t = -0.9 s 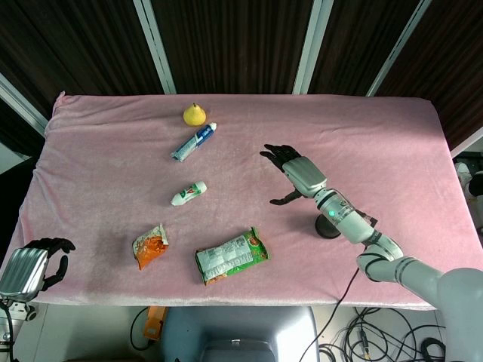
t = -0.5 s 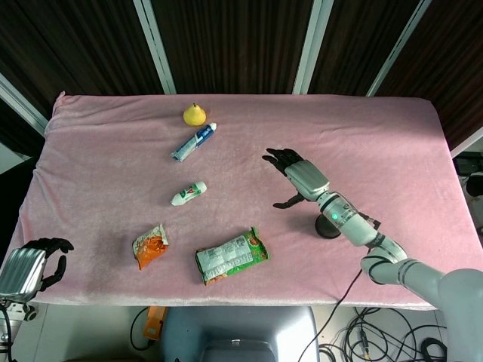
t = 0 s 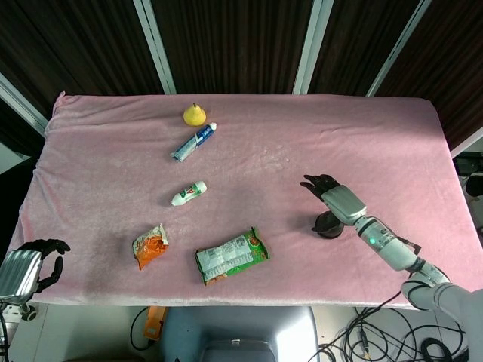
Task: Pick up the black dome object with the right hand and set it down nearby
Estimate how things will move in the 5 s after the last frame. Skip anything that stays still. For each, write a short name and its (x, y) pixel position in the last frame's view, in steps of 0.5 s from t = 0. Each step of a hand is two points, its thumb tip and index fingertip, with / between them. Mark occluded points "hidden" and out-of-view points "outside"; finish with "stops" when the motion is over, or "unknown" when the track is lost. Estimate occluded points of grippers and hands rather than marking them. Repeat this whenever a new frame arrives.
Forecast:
black dome cup: (329, 224) (329, 224) (329, 224) (331, 218) (329, 203) (336, 206) (330, 206) (327, 211) (327, 219) (329, 223) (329, 223)
black round base: (328, 225) (328, 225) (328, 225) (330, 219) (326, 205) (335, 207) (328, 207) (325, 213) (326, 220) (329, 223) (329, 223)
right robot hand: (312, 229)/(300, 183) (320, 241)/(306, 198) (320, 241)/(310, 204) (318, 232)/(318, 206) (312, 218)/(316, 193) (320, 220)/(323, 194) (314, 223)/(317, 192) (311, 227)/(314, 199) (314, 233)/(313, 207) (317, 236)/(309, 199) (320, 238)/(311, 194)

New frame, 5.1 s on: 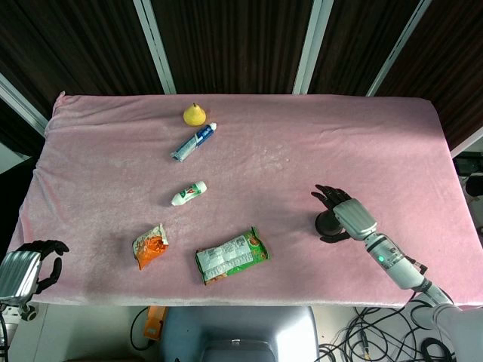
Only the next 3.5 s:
black dome cup: (329, 223) (329, 223) (330, 222) (339, 221) (359, 220) (372, 224) stops
right robot hand: (320, 238)/(311, 193) (328, 236)/(321, 200) (328, 235)/(326, 206) (335, 233)/(337, 205) (355, 232)/(358, 205) (369, 237)/(371, 202) (373, 245)/(382, 196) (379, 250)/(396, 198)

